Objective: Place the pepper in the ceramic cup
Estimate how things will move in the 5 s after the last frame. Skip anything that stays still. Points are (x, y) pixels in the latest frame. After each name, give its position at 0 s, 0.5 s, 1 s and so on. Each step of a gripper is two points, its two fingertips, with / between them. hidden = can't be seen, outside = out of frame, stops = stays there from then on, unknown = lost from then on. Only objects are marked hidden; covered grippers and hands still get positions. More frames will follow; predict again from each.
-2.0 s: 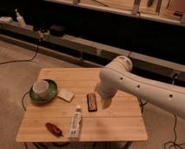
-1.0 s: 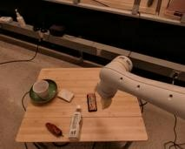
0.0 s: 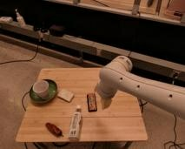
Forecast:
red chili pepper: (54, 130) (54, 130) (54, 130) (54, 130) (54, 130) (54, 130) (54, 130) (54, 130) (53, 130) (52, 130) (51, 124)
white labelled bottle: (75, 124) (75, 124) (75, 124) (75, 124) (75, 124) (75, 124) (73, 124) (72, 124) stops
robot's right gripper: (105, 108)/(96, 90) (86, 118)/(78, 100) (77, 123)/(71, 105) (72, 127)/(67, 108) (70, 132)/(66, 113) (67, 135)/(63, 117) (62, 139)/(58, 120) (60, 138)/(57, 121) (58, 137)/(56, 124) (58, 130)/(57, 129) (60, 122)/(60, 121)

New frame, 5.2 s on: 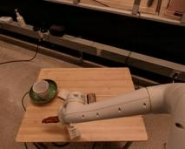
red chili pepper: (52, 120) (57, 112) (62, 105) (66, 98) (63, 92) (56, 88) (52, 85) (47, 84) (43, 83) stops
robot's right gripper: (61, 118)/(60, 117) (69, 107)/(68, 106) (75, 99)/(74, 97) (75, 96)/(75, 95) (71, 92)/(71, 90) (65, 87)/(64, 86) (61, 83)/(60, 82) (55, 83)/(55, 82) (51, 81)/(50, 80) (53, 79)/(52, 78) (55, 83)/(51, 74)

